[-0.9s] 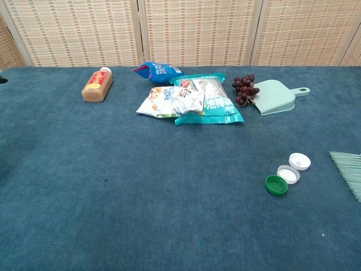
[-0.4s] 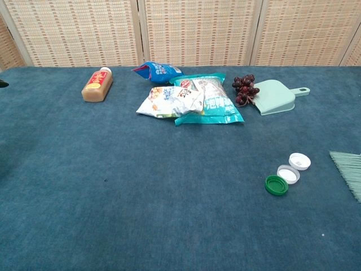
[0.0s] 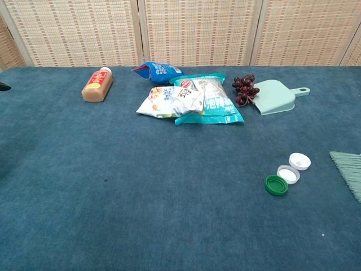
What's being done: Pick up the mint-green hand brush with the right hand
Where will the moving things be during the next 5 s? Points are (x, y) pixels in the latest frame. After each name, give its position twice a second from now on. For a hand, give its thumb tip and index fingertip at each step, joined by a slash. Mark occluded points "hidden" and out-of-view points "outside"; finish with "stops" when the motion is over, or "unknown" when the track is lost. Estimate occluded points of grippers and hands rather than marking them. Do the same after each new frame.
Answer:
mint-green hand brush: (355, 172) (355, 172) (355, 172) (354, 172) (352, 170) (349, 165) (349, 147) (322, 138) (292, 148) (301, 153) (322, 148)
green bottle cap: (276, 185) (276, 185) (276, 185) (276, 185) (276, 185) (276, 185) (276, 185) (276, 185) (276, 185) hidden (324, 174)
right robot hand: outside outside outside outside outside outside outside (336, 128)/(326, 119) (317, 129)/(303, 121) (316, 130)/(297, 122) (333, 125)/(313, 117)

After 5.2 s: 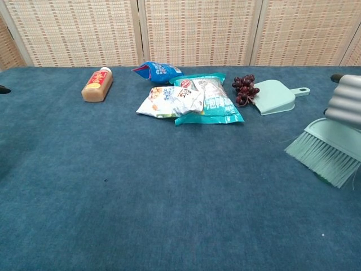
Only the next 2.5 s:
mint-green hand brush: (333, 144) (350, 138) hidden (352, 99) (316, 151) (322, 175)
green bottle cap: (324, 174) (353, 163) hidden hidden hidden hidden
left robot hand: (0, 94)/(11, 91) (0, 99)/(15, 96) (1, 103)/(19, 100) (2, 103)/(20, 99) (0, 98)/(15, 95) (0, 99)/(15, 96)
right robot hand: (345, 121)/(325, 113) outside outside outside (346, 153)/(336, 141) (352, 160)/(331, 149)

